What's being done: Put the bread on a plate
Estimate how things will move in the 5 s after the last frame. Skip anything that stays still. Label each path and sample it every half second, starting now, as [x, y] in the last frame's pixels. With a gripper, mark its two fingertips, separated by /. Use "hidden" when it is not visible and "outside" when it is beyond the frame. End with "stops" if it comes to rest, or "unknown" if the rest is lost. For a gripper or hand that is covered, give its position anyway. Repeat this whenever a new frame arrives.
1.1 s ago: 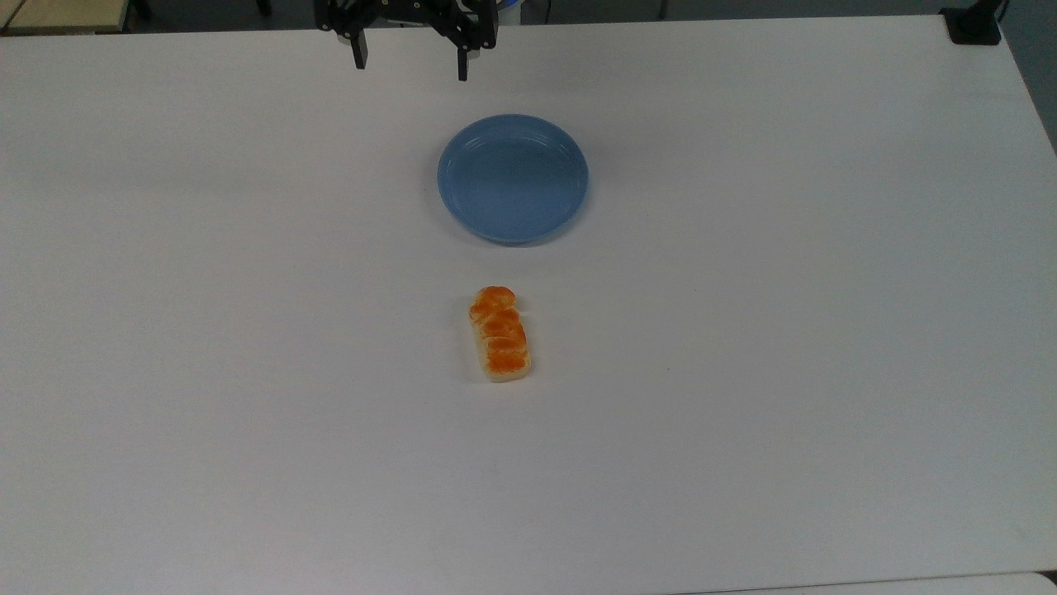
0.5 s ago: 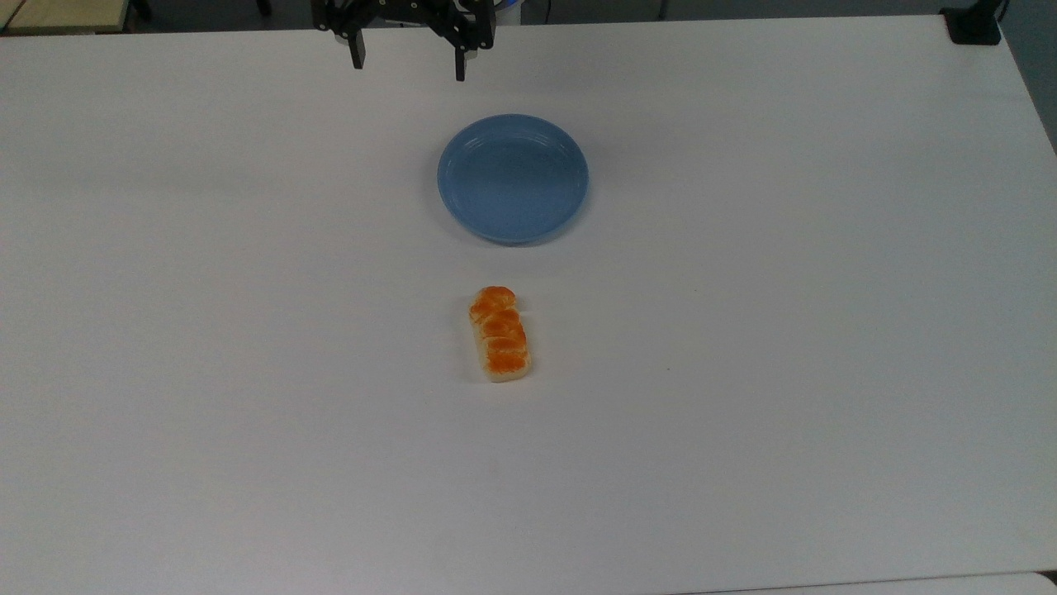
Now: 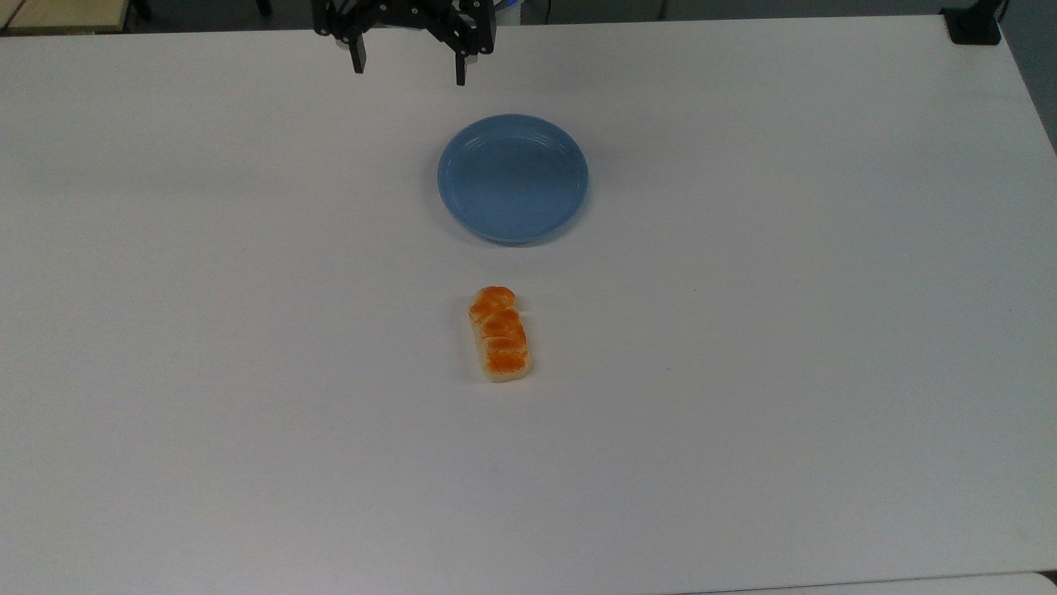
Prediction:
golden bread loaf: [500, 334] [500, 334] [500, 334] [500, 334] [500, 334] [500, 334] [503, 330] [499, 248] [523, 190] stops
gripper: [367, 69]/[456, 79] [369, 122]/[458, 132] [386, 194]/[472, 204] [415, 281]/[497, 287] [460, 317]/[536, 319] [473, 341]/[545, 342] [493, 348]/[532, 351] [481, 264]/[522, 264] [521, 205]/[558, 203] [512, 201]/[566, 199] [494, 178]/[567, 176]

